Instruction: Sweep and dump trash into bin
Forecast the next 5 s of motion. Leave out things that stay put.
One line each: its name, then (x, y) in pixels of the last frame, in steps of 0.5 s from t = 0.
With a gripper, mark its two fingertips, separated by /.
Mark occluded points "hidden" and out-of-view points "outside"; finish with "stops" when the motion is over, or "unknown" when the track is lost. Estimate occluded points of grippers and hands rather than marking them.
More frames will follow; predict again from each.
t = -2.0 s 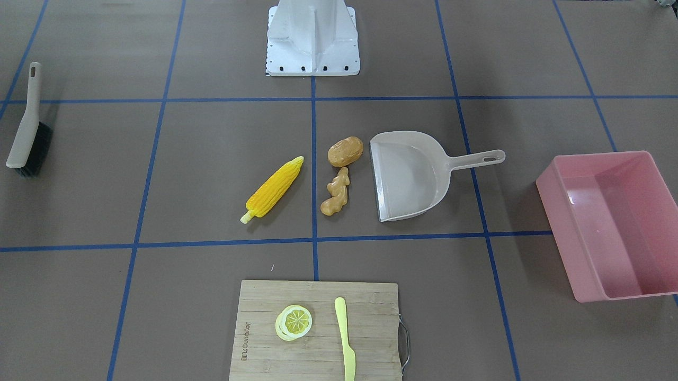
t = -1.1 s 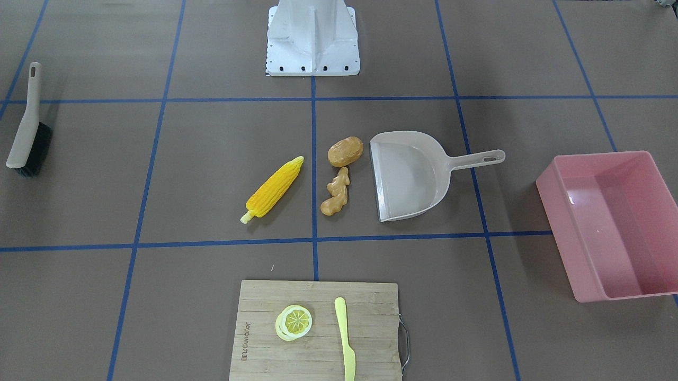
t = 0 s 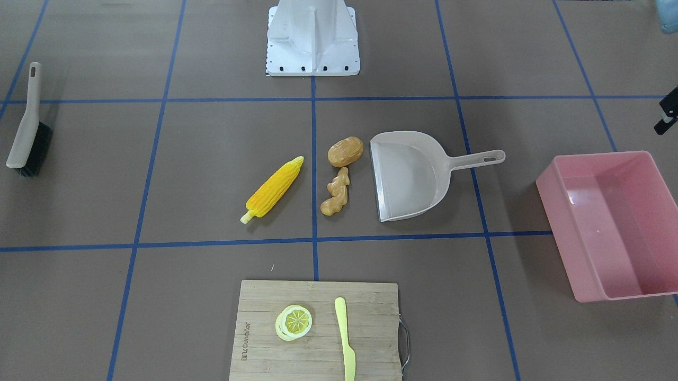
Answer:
robot's left gripper: outside/(660, 132) (635, 157)/(590, 141) (568, 174)/(527, 150) (539, 184)/(504, 152) (513, 190)/(483, 157) (497, 186)/(472, 154) (504, 165)/(483, 137) (500, 165)/(483, 139) (489, 178)/(472, 151) (477, 184)/(463, 158) (469, 173)/(458, 147)
robot's right gripper: outside outside (2, 118)/outside (26, 89)/outside (33, 87)/outside (39, 93)/(4, 97) (51, 97)/(16, 101) (58, 98)/(28, 101) (52, 97)/(41, 98) stops

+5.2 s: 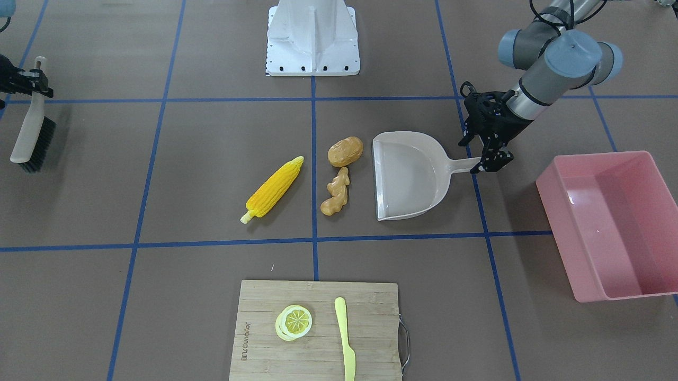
white brush with black bristles: (34, 127) (70, 155) (106, 183) (161, 196) (203, 185) (227, 180) (246, 183) (264, 181) (280, 177) (297, 174) (319, 171)
yellow corn cob: (273, 188) (273, 188) (273, 188) (273, 188) (273, 188) (274, 189) (274, 189) (286, 188) (301, 187) (316, 185) (337, 185)
ginger root: (337, 193) (337, 193) (337, 193) (337, 193) (337, 193) (337, 193) (337, 193) (338, 193) (339, 193) (341, 193) (359, 194)
robot's right gripper: (53, 95)/(44, 96) (69, 112)/(59, 113) (118, 143)/(107, 144) (179, 161)/(169, 162) (217, 147)/(207, 148) (244, 136)/(234, 137) (257, 147)/(247, 148) (279, 155)/(269, 155) (291, 149)/(282, 149) (307, 142)/(297, 143) (328, 144)/(319, 144)

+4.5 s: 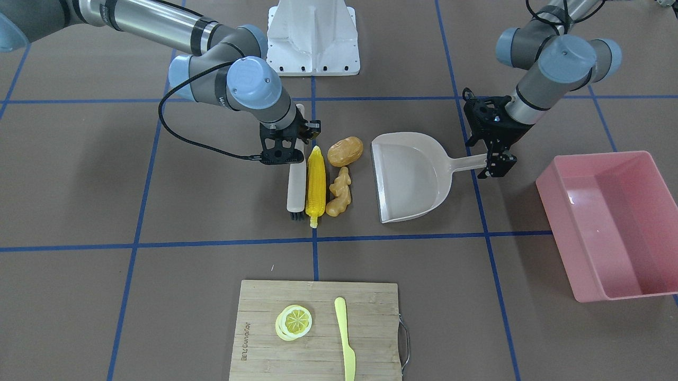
white brush with black bristles: (297, 174) (318, 171) (339, 168) (355, 162) (371, 156) (383, 152) (372, 159) (361, 166) (371, 166) (383, 166) (387, 167)
yellow corn cob: (316, 185) (337, 185) (357, 185) (369, 185) (381, 184) (392, 184) (391, 184) (391, 183) (396, 182) (402, 180) (406, 179)
brown potato: (345, 151) (356, 150) (367, 148) (383, 149) (399, 150) (413, 150) (413, 150) (413, 150) (416, 151) (419, 152) (421, 153)
ginger root: (340, 193) (359, 194) (377, 195) (389, 194) (401, 194) (411, 194) (411, 194) (411, 194) (417, 193) (423, 192) (428, 192)
robot's right gripper: (306, 142)/(297, 143) (328, 144)/(319, 144) (347, 137)/(337, 137) (368, 131)/(358, 132) (382, 125)/(372, 126) (396, 121)/(386, 122) (394, 119)/(384, 120) (368, 132)/(358, 133) (365, 141)/(355, 142) (380, 138)/(370, 139) (391, 134)/(382, 136)

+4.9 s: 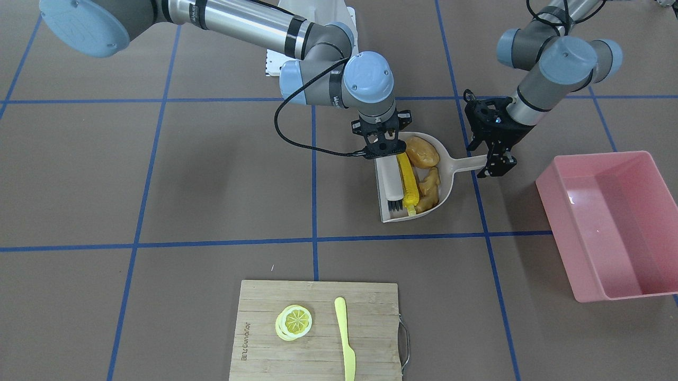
white brush with black bristles: (392, 166) (368, 172) (344, 177) (302, 181) (216, 179) (130, 178) (81, 171) (60, 160) (70, 170) (83, 181) (90, 183)
white dustpan: (417, 175) (418, 176) (418, 177) (418, 178) (415, 178) (412, 179) (433, 188) (472, 205) (517, 193) (563, 179) (627, 184)
yellow corn cob: (407, 179) (402, 180) (397, 180) (393, 181) (391, 180) (389, 180) (412, 190) (453, 207) (501, 195) (550, 180) (618, 190)
brown potato: (422, 152) (419, 156) (417, 159) (414, 161) (411, 160) (408, 160) (426, 167) (460, 181) (503, 166) (546, 149) (603, 159)
ginger root: (428, 192) (428, 192) (428, 193) (427, 194) (425, 194) (424, 195) (447, 203) (492, 217) (540, 200) (588, 181) (650, 179)
robot's left gripper: (480, 176)/(471, 151) (479, 175)/(471, 153) (477, 173)/(471, 157) (476, 171)/(471, 160) (475, 170)/(471, 160) (470, 170)/(465, 159) (471, 173)/(465, 162) (525, 183)/(515, 173) (589, 160)/(575, 150) (615, 142)/(601, 133) (668, 130)/(651, 123)
robot's right gripper: (390, 134)/(380, 136) (389, 136)/(380, 138) (370, 146)/(360, 147) (315, 146)/(305, 146) (212, 142)/(200, 143) (130, 139)/(118, 141) (100, 123)/(90, 125) (74, 117)/(65, 119) (84, 137)/(75, 138) (95, 142)/(85, 143) (102, 144)/(93, 146)

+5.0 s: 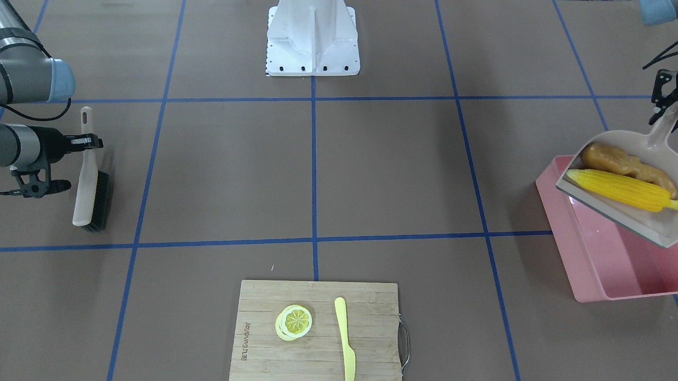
white dustpan: (631, 184) (645, 180) (659, 176) (673, 171) (666, 168) (665, 162) (667, 161) (662, 170) (648, 185) (573, 183) (467, 169)
yellow corn cob: (622, 190) (623, 217) (624, 243) (625, 269) stops
brown potato: (607, 160) (624, 165) (642, 170) (659, 176) (653, 170) (652, 162) (622, 190) (590, 221) (583, 222) stops
ginger root: (654, 179) (661, 195) (668, 211) (674, 227) (619, 234) (599, 235) stops
robot's left gripper: (670, 129)/(654, 123) outside/(674, 112) outside outside outside outside outside outside outside outside/(671, 148) (523, 161)/(521, 149)
robot's right gripper: (103, 144)/(93, 146) (112, 144)/(84, 150) (105, 149)/(70, 156) (34, 173)/outside outside outside outside outside outside outside outside

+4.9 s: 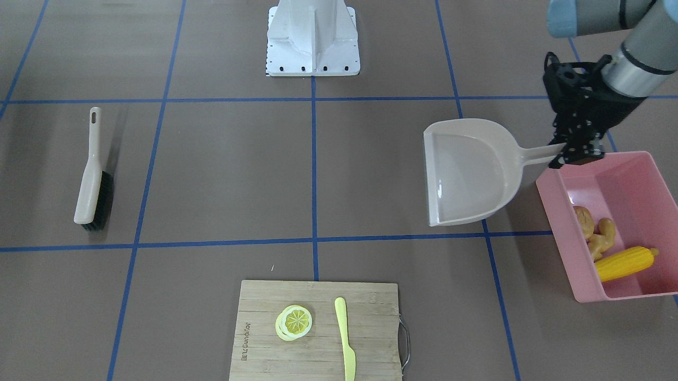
white dustpan: (476, 170) (435, 162) (395, 153) (375, 158) (362, 166) stops
robot's left gripper: (549, 166)/(545, 153) (471, 148)/(471, 137) (449, 155)/(448, 145) (427, 163)/(427, 153) (419, 170)/(418, 158) (415, 171)/(414, 154) (435, 171)/(432, 142) (525, 165)/(509, 136) (603, 151)/(563, 130) (666, 135)/(617, 123) (671, 128)/(629, 121)

